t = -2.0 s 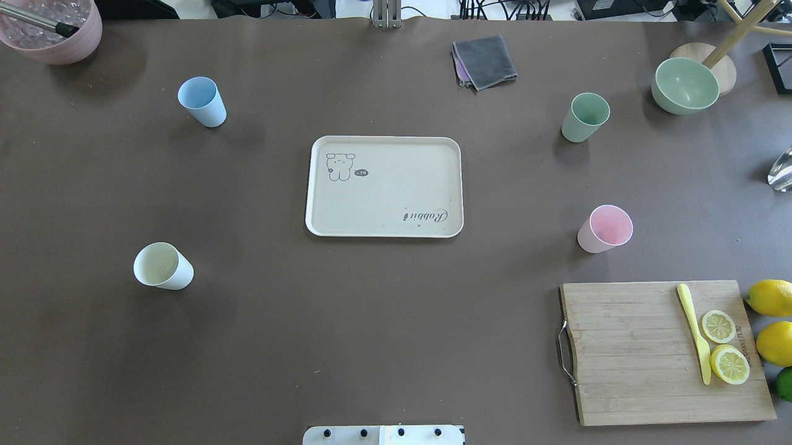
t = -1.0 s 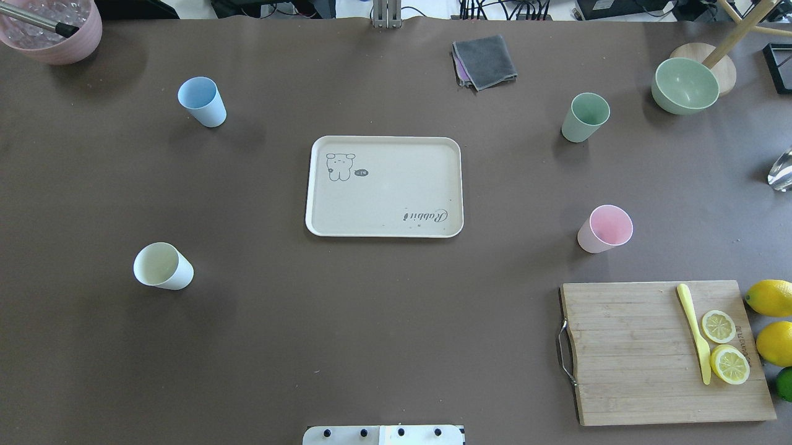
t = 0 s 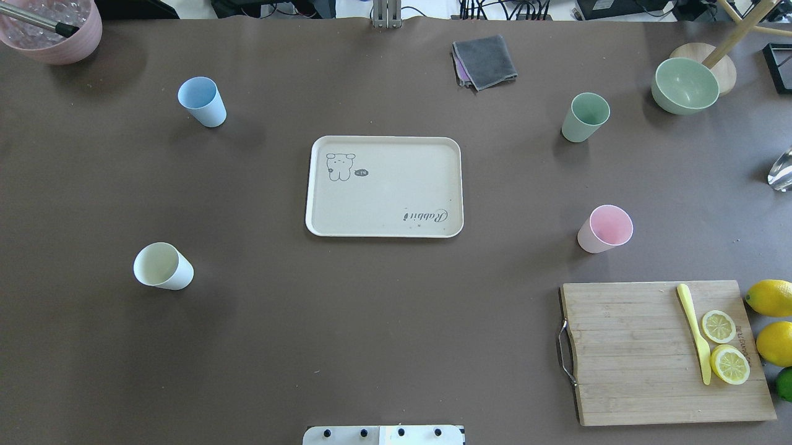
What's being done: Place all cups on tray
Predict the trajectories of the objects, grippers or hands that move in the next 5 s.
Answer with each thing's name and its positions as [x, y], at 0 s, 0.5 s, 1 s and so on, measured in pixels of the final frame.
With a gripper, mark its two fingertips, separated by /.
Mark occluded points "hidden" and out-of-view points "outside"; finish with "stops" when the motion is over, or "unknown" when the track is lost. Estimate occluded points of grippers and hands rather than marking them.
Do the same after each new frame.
pink cup: [605, 230] [605, 230] [605, 230] [605, 230] [605, 230] [592, 220] [544, 202] [479, 180] [441, 169] [436, 175] [432, 175]
pale yellow cup: [163, 267] [163, 267] [163, 267] [163, 267] [163, 267] [163, 267] [163, 267] [163, 267] [163, 267] [164, 267] [176, 258]
robot's left gripper: outside outside outside outside outside outside/[24, 153] [84, 179]/[128, 180] [134, 226]/[176, 231] [127, 248]/[169, 255] [134, 261]/[170, 267] [156, 264]/[165, 266]
robot's right gripper: outside [761, 182]/outside [634, 199]/[674, 198] [604, 216]/[640, 217] [607, 225]/[632, 225] [603, 219]/[605, 219] [537, 178]/[538, 178] [474, 172]/[475, 172] [456, 174]/[458, 174] [454, 176]/[456, 177] [435, 168]/[461, 172]

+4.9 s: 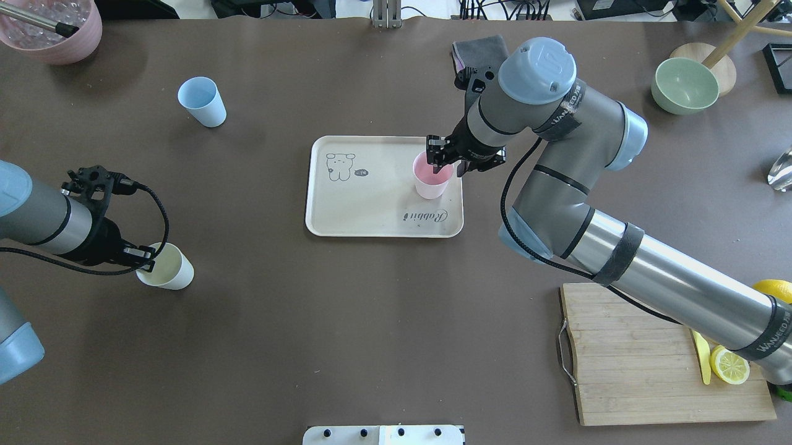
pale yellow cup: [165, 267] [232, 215] [289, 174] [320, 159] [329, 164] [338, 169] [344, 172] stops
green cup: hidden [585, 117] [585, 117] [586, 118] [586, 118] [586, 118] [572, 110] [522, 101] [467, 124] [451, 133] [445, 137]
robot's left gripper: [151, 265]/[164, 267] [218, 228]/[220, 228] [278, 170]/[279, 170] [313, 162]/[315, 162] [326, 172]/[334, 172] [273, 161]/[314, 161] [171, 121]/[213, 129] [158, 106]/[199, 110] [168, 97]/[207, 100] [170, 97]/[206, 100] [185, 100]/[197, 101]
robot's right gripper: [438, 171]/[457, 173] [471, 132]/[514, 139] [565, 105]/[607, 108] [596, 114]/[637, 115] [602, 116]/[640, 118] [605, 121]/[625, 123] [593, 111]/[595, 112] [526, 100]/[528, 100] [483, 128]/[484, 128] [468, 137]/[470, 137] [458, 144]/[460, 144]

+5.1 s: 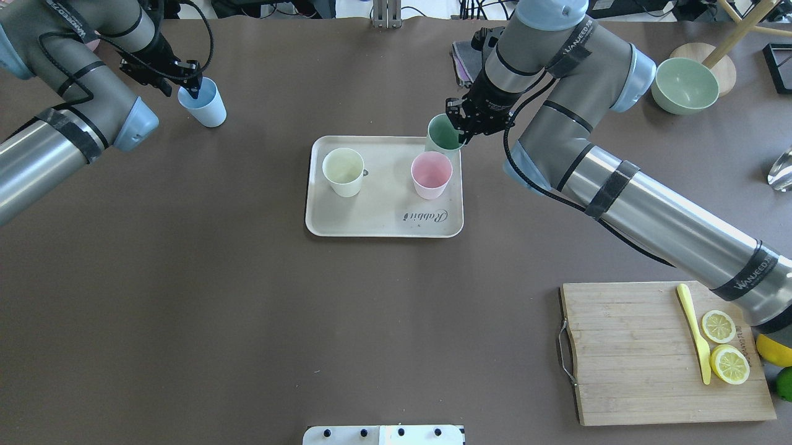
blue cup: [202, 101] [235, 95] [299, 116] [333, 136] [328, 142] stops
robot's left gripper: [187, 100]/[197, 101] [221, 94]/[222, 94] [304, 115]/[305, 115] [316, 144]/[318, 144] [286, 131]/[313, 127] [137, 101]/[185, 106] outside/[40, 114] outside outside stops
robot's right gripper: [457, 144]/[460, 144] [440, 128]/[474, 133] [478, 104]/[521, 111] [486, 102]/[528, 109] [499, 100]/[542, 108] [603, 89]/[645, 94] [724, 110]/[766, 108] [787, 131]/outside [790, 133]/outside [789, 139]/outside [790, 143]/outside

